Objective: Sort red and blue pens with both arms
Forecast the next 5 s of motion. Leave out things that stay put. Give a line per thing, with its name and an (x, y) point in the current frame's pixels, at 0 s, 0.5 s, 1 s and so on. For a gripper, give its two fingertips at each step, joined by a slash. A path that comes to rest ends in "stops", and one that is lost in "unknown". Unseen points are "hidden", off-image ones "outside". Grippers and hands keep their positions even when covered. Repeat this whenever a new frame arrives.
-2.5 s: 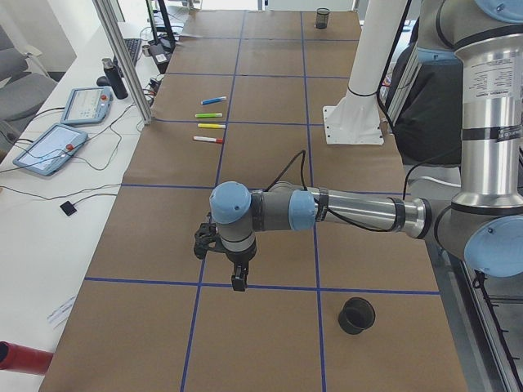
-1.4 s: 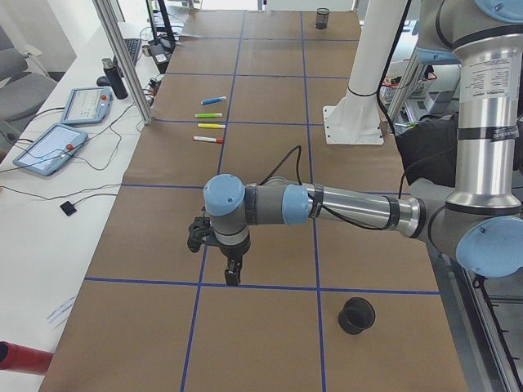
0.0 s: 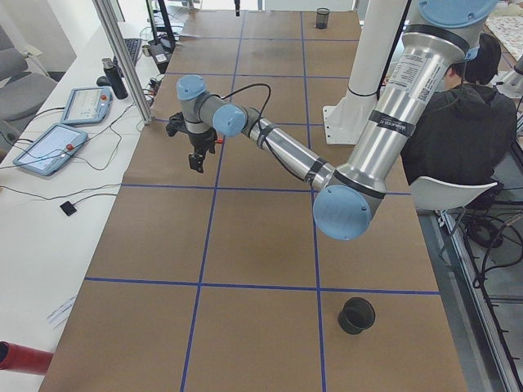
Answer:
robot's left gripper: (201, 173)/(212, 155) (209, 148)/(216, 132) (207, 138)/(213, 123) (206, 140)/(211, 127) (210, 145)/(215, 133) (212, 145)/(217, 135) (214, 144)/(217, 135) (215, 144)/(219, 136) (217, 145)/(220, 137) (218, 145)/(220, 139) (217, 141)/(218, 138)
robot's right gripper: (239, 20)/(239, 14) (236, 32)/(236, 26) (234, 44)/(233, 37) (227, 51)/(227, 45) (224, 54)/(224, 47) stops

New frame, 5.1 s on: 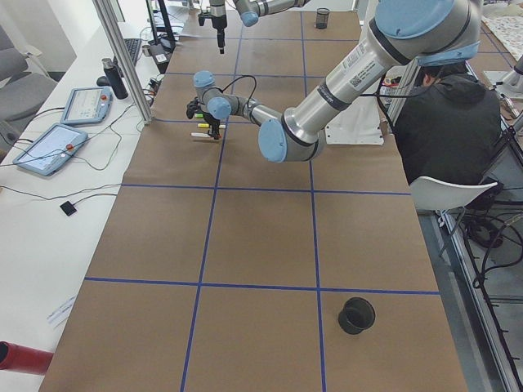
white pen with red cap: (206, 136) (199, 133) (194, 135) (188, 151) (175, 174) (173, 176) (171, 179) (171, 182) (172, 185) (173, 187) (178, 195)
robot's left gripper: (217, 140)/(217, 137) (211, 137)/(211, 134) (206, 134)/(206, 132) (203, 154)/(203, 151) (190, 178)/(191, 175) (188, 182)/(189, 179) (186, 182)/(187, 179) (186, 186)/(187, 183) (187, 188)/(188, 184) (188, 188)/(188, 185) (192, 195)/(193, 192)
robot's right gripper: (223, 56)/(224, 49) (219, 57)/(222, 50) (212, 71)/(213, 64) (210, 81)/(210, 73) (213, 90)/(212, 81) (221, 97)/(218, 89) (225, 101)/(222, 94) (226, 102)/(223, 97) (226, 102)/(224, 98) (225, 102)/(224, 100) (223, 98)/(222, 97)

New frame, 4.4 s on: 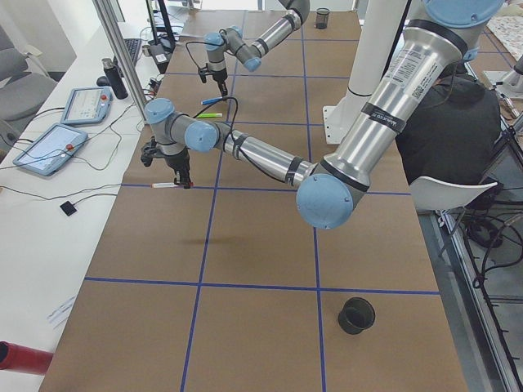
white pen with red cap: (172, 185) (177, 193) (186, 213) (203, 255) (230, 296) (272, 336) hidden hidden hidden hidden hidden
blue pen: (213, 100) (211, 96) (208, 87) (205, 71) (205, 53) (208, 34) (214, 25) (222, 20) (230, 15) (232, 14) (235, 14)
robot's left gripper: (188, 188)/(188, 185) (190, 193)/(191, 189) (199, 213)/(200, 209) (212, 255)/(214, 250) (251, 298)/(250, 292) (298, 327)/(295, 321) (327, 317)/(322, 313) (341, 294)/(336, 291) (352, 279)/(347, 277) (365, 277)/(359, 276) (366, 278)/(360, 277)
robot's right gripper: (225, 102)/(224, 99) (224, 100)/(223, 98) (219, 91)/(218, 89) (215, 74)/(214, 72) (217, 57)/(217, 55) (220, 37)/(220, 35) (226, 26)/(225, 24) (238, 20)/(237, 18) (241, 18)/(241, 16) (244, 17)/(243, 16) (246, 18)/(246, 16)

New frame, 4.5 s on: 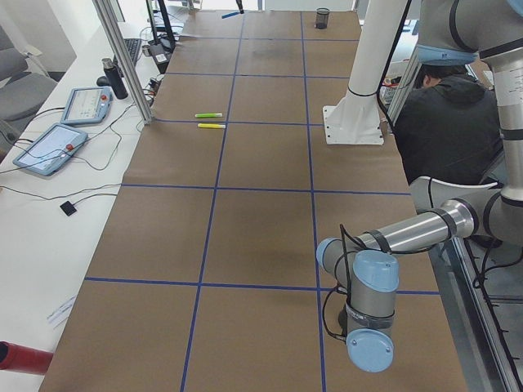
blue pen: (232, 14) (235, 14) (238, 14) (245, 13) (258, 10) (273, 8) (288, 4) (300, 2) (310, 2) (321, 1) (324, 1)
robot's left gripper: (365, 277)/(359, 276) (366, 278)/(360, 277) (366, 279)/(357, 277) (370, 283)/(341, 277) (339, 281)/(308, 271) (294, 285)/(269, 263) (262, 290)/(248, 258) (245, 306)/(240, 270) (240, 304)/(236, 268) stops
robot's right gripper: (244, 17)/(244, 16) (247, 18)/(246, 16) (249, 17)/(248, 16) (256, 16)/(255, 14) (269, 11)/(268, 10) (284, 8)/(283, 7) (298, 6)/(298, 5) (314, 0)/outside outside outside outside

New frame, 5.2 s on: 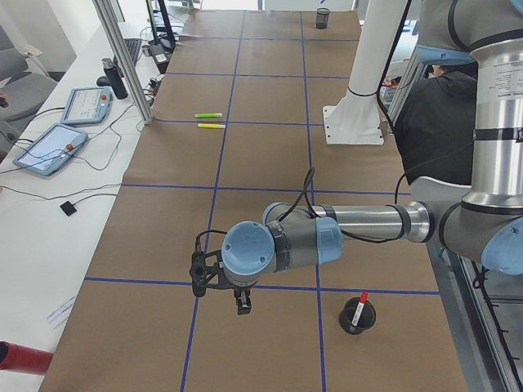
blue pen: (324, 1) (325, 2) (326, 3) (327, 4) (325, 10) (323, 15) stops
robot's left gripper: (240, 302)/(237, 266) (240, 300)/(237, 264) (244, 295)/(242, 260) (246, 293)/(244, 258) (246, 291)/(243, 255) (247, 293)/(245, 258) (251, 298)/(248, 263) (254, 311)/(250, 275) (248, 310)/(244, 276) (241, 295)/(237, 263) (242, 290)/(239, 260)
robot's right gripper: outside outside outside (338, 0)/outside (335, 0)/outside (323, 0)/outside (304, 2)/outside outside outside (256, 2)/outside (254, 7)/(257, 1)

